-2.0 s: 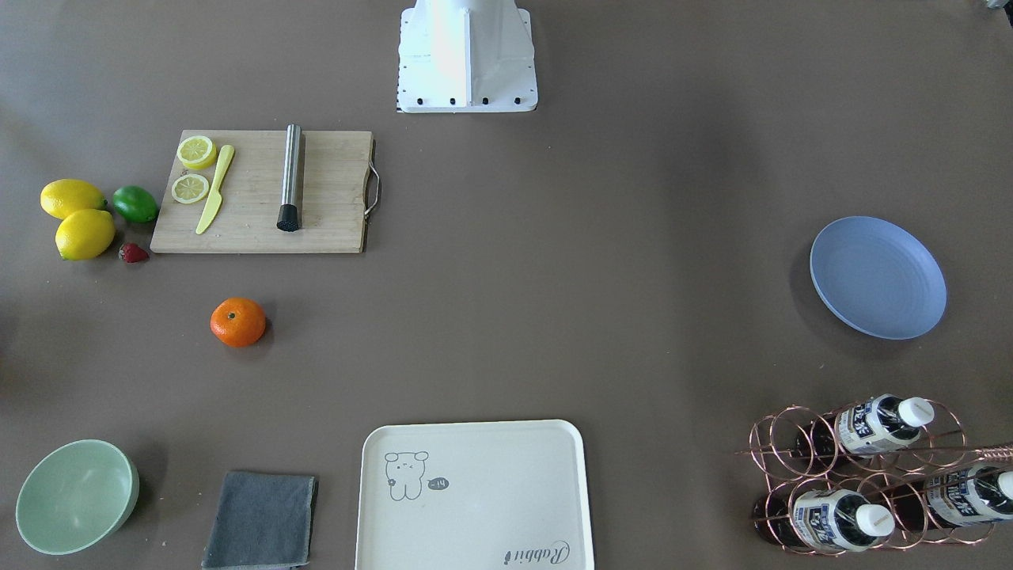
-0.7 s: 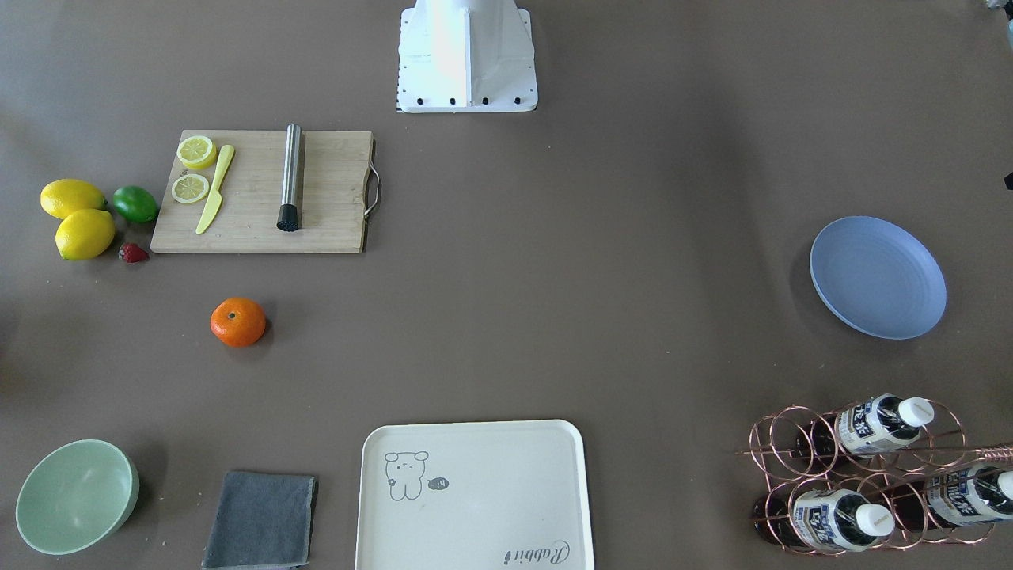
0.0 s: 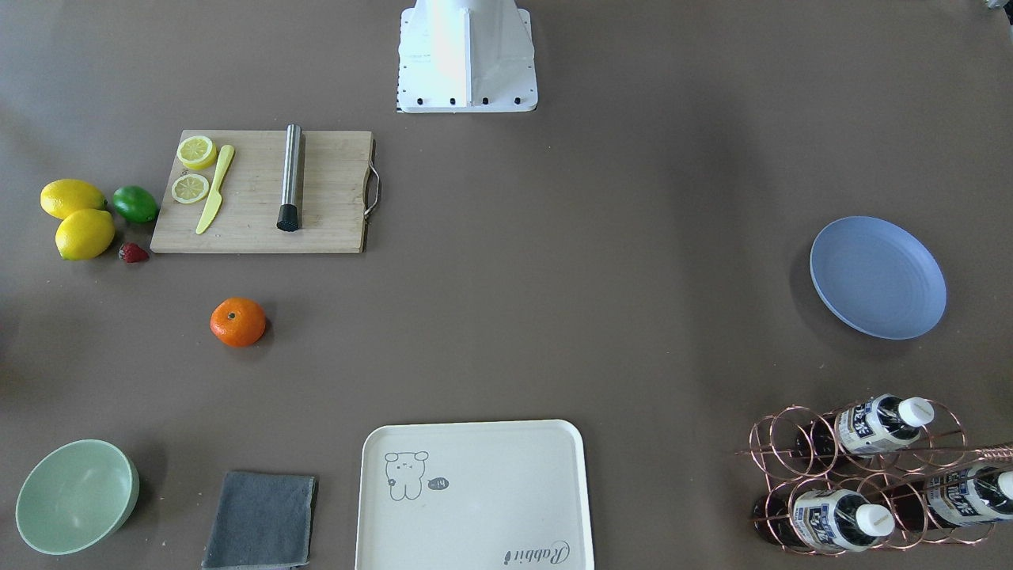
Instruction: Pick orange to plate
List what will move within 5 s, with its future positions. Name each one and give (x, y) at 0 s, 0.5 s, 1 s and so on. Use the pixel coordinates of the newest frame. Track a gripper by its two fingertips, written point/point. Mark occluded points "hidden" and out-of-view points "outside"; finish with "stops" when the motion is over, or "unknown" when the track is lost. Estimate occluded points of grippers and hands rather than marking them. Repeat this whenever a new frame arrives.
blue plate: (878, 277) (878, 277) (878, 277) (878, 277) (878, 277) (878, 277) (879, 280) (880, 284) (800, 284) (685, 282) (608, 266)
robot's left gripper: outside outside/(1005, 197) outside/(984, 195) outside/(963, 201) (1002, 254)/(945, 245) (983, 289)/(930, 280) (975, 291)/(928, 283) (947, 295)/(939, 294) (919, 304)/(917, 303) (774, 285)/(772, 285) (611, 254)/(609, 253)
robot's right gripper: outside outside outside outside outside outside outside outside outside outside (48, 232)/outside

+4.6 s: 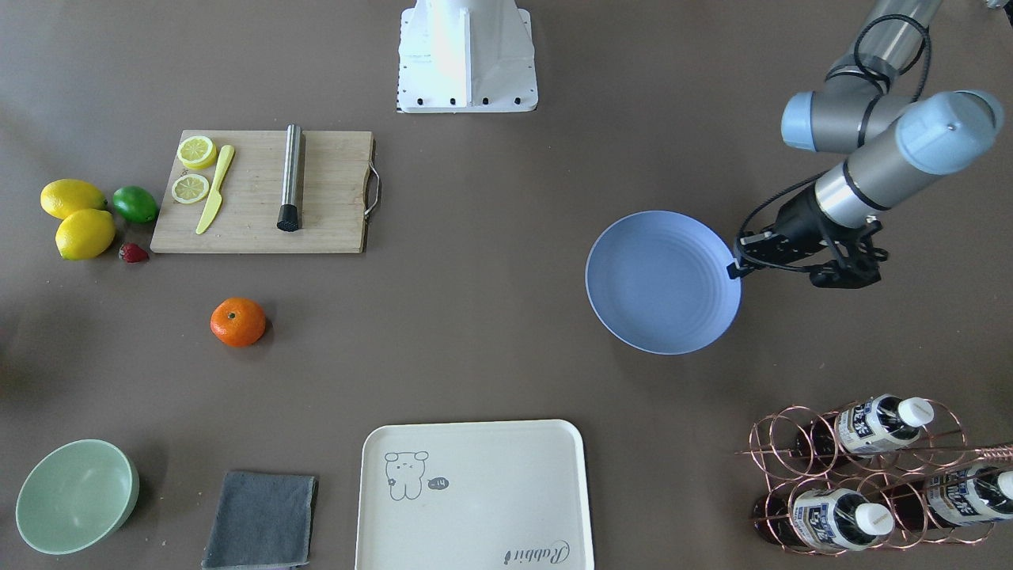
blue plate: (663, 282) (595, 262) (527, 242) (478, 228) stops
orange: (237, 321) (237, 321) (237, 321) (237, 321) (237, 321) (243, 321) (250, 320) (340, 275) (452, 218) (466, 211) (469, 211)
robot's left gripper: (736, 279)/(734, 279) (592, 248)/(591, 248) (552, 231)/(550, 231) (541, 227)/(539, 227) (541, 227)/(539, 227) (546, 227)/(533, 225) (561, 223)/(526, 217) (631, 236)/(587, 229) (662, 245)/(617, 237) stops
robot's right gripper: outside (72, 237)/(7, 253) (174, 272)/(110, 283) (244, 302)/(184, 310) (267, 317)/(209, 325) (264, 322)/(214, 328) (286, 314)/(238, 321) (402, 265)/(357, 269) (482, 217)/(440, 219) stops

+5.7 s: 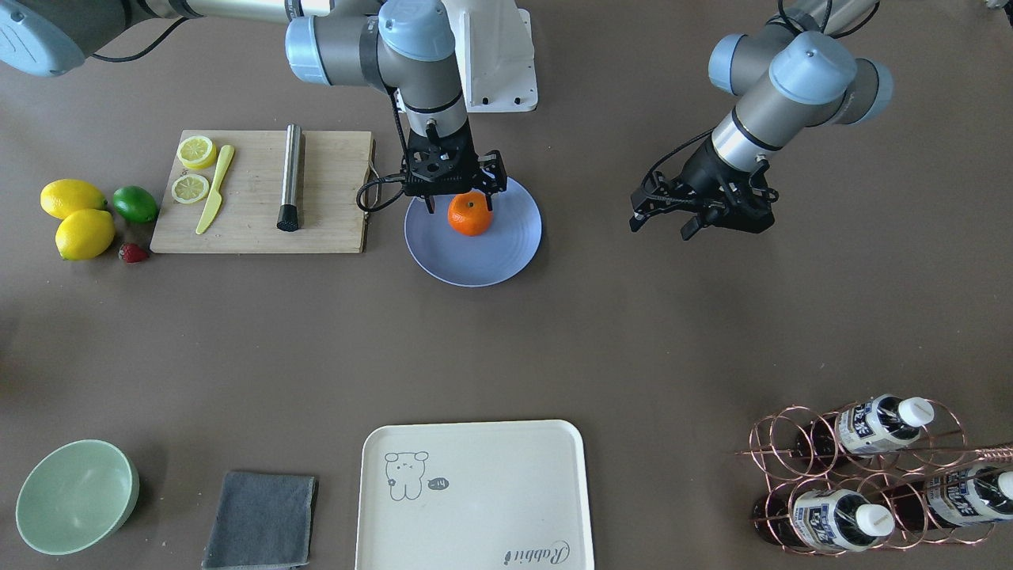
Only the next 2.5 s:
robot's left gripper: (727, 238)/(679, 229) (911, 220)/(859, 202) outside/(1003, 189) outside stops
robot's right gripper: (439, 221)/(382, 223) (215, 253)/(149, 263) outside outside outside outside

